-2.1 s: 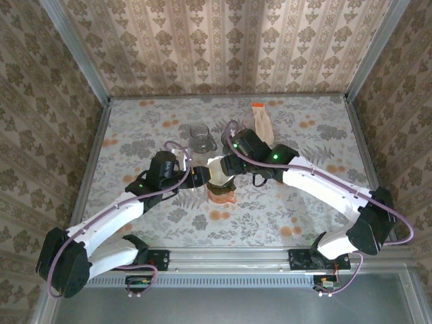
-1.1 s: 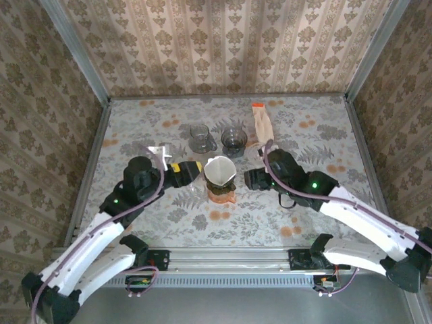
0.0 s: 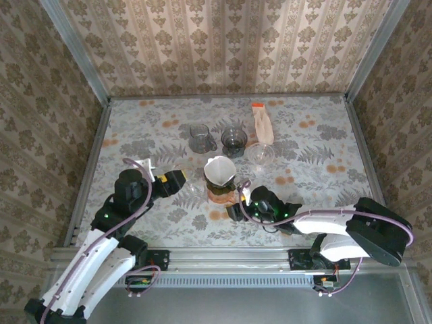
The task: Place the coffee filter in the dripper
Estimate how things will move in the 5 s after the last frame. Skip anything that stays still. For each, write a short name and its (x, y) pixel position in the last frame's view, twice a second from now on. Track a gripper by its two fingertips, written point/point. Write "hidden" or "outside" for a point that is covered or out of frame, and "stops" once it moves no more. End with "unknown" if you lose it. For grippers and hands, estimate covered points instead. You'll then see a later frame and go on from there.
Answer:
clear glass carafe: (187, 176) (187, 176) (187, 176) (187, 176) (187, 176) (187, 176) (187, 175) (183, 174) (174, 174) (159, 181) (152, 185)
robot's left gripper: (170, 177)/(184, 173) (169, 178)/(183, 174) (169, 178)/(183, 174) (170, 180)/(183, 176) (168, 183)/(179, 177) (177, 183)/(188, 178) (182, 188)/(195, 185) (186, 184)/(194, 183) (182, 183)/(184, 182) (165, 192)/(167, 191) (162, 195)/(164, 194)

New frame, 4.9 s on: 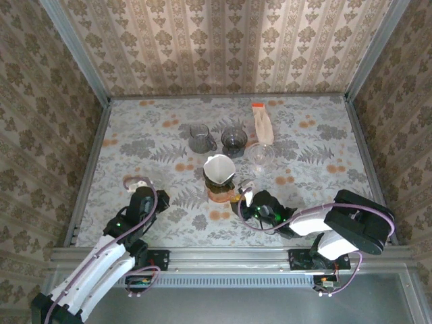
white paper coffee filter: (219, 169) (217, 167) (205, 157) (193, 150) (181, 142) stops
dark olive dripper: (219, 180) (217, 178) (205, 168) (194, 160) (182, 152) stops
orange glass carafe: (221, 192) (218, 190) (207, 182) (196, 174) (186, 166) stops
clear glass carafe: (152, 184) (151, 186) (149, 188) (148, 189) (147, 190) (148, 190) (162, 191) (193, 194) (207, 193) (220, 193) (225, 194)
robot's left gripper: (162, 195)/(164, 194) (161, 197)/(163, 196) (159, 199)/(160, 198) (158, 200)/(159, 199) (157, 200)/(159, 199) (157, 201)/(159, 199) (168, 203)/(170, 202) (204, 202)/(206, 202) (223, 198)/(225, 199) (221, 202)/(224, 203) (220, 203)/(227, 205)
robot's right gripper: (231, 201)/(237, 197) (225, 197)/(229, 194) (214, 188)/(219, 185) (200, 179)/(205, 175) (191, 171)/(196, 167) (195, 179)/(204, 173) (217, 181)/(227, 176) (246, 174)/(259, 171) (257, 178)/(272, 176) (254, 169)/(269, 168) (242, 162)/(258, 161)

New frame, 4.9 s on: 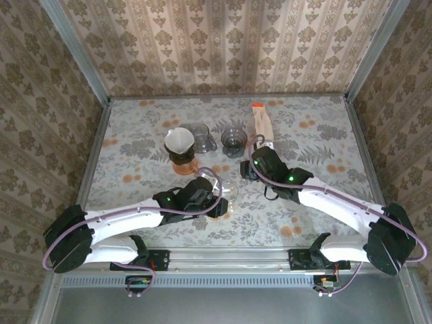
grey translucent dripper: (234, 141) (234, 141) (234, 141) (233, 141) (233, 137) (232, 139) (229, 157) (227, 174) (226, 185) stops
robot's left gripper: (220, 204)/(227, 205) (207, 193)/(219, 196) (190, 194)/(210, 197) (188, 195)/(208, 198) (188, 196)/(207, 198) (186, 195)/(206, 198) (169, 185)/(190, 189) (166, 185)/(187, 189) (167, 187)/(188, 191) (168, 185)/(189, 188) (175, 184)/(194, 188)
robot's right gripper: (245, 165)/(261, 164) (225, 160)/(240, 160) (223, 151)/(236, 152) (228, 148)/(235, 148) (231, 148)/(233, 148) (238, 149)/(241, 148) (236, 193)/(238, 192) (233, 199)/(237, 197) (228, 206)/(244, 195) (252, 161)/(269, 158) (261, 126)/(269, 127)

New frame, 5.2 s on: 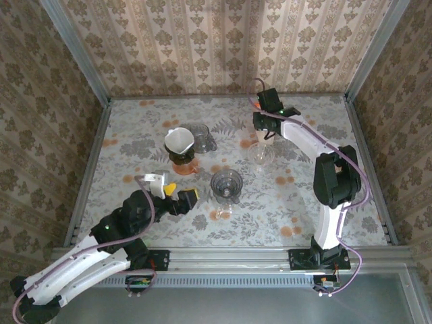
white paper coffee filter: hidden hidden hidden hidden hidden (263, 127) (265, 128) (267, 130) (253, 165) (242, 183) (236, 183)
robot's right gripper: (259, 121)/(265, 121) (262, 117)/(268, 118) (263, 117)/(267, 118) (264, 120)/(265, 120) (266, 118)/(267, 118) (268, 114)/(269, 114) (273, 113)/(273, 113) (271, 125)/(272, 125) (255, 161)/(256, 161) (237, 174)/(238, 174) (227, 179)/(227, 179)

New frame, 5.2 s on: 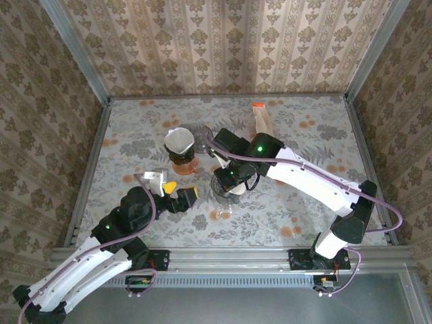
white paper coffee filter: (234, 184) (230, 184) (227, 184) stops
robot's left gripper: (176, 183)/(195, 188) (176, 183)/(195, 188) (176, 183)/(195, 188) (184, 183)/(199, 186) (194, 176)/(204, 177) (201, 176)/(211, 177) (205, 178)/(214, 180) stops
robot's right gripper: (224, 181)/(225, 181) (222, 185)/(222, 185) (221, 186)/(221, 186) (217, 189)/(228, 182) (219, 187)/(226, 183) (220, 187)/(224, 184) (220, 187)/(225, 184) (221, 186)/(225, 184) (224, 179)/(236, 172) (232, 177)/(247, 172) (227, 182)/(242, 176)

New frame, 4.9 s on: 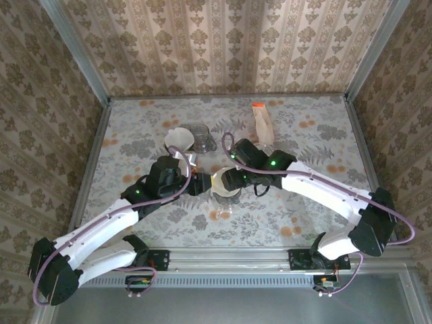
robot's right gripper: (227, 181)/(243, 175) (226, 184)/(241, 178) (226, 187)/(241, 181) (226, 187)/(241, 181) (226, 186)/(240, 180) (225, 185)/(240, 179) (230, 180)/(246, 174) (237, 181)/(249, 176) (239, 180)/(249, 176) (228, 189)/(243, 182) (228, 191)/(243, 184)

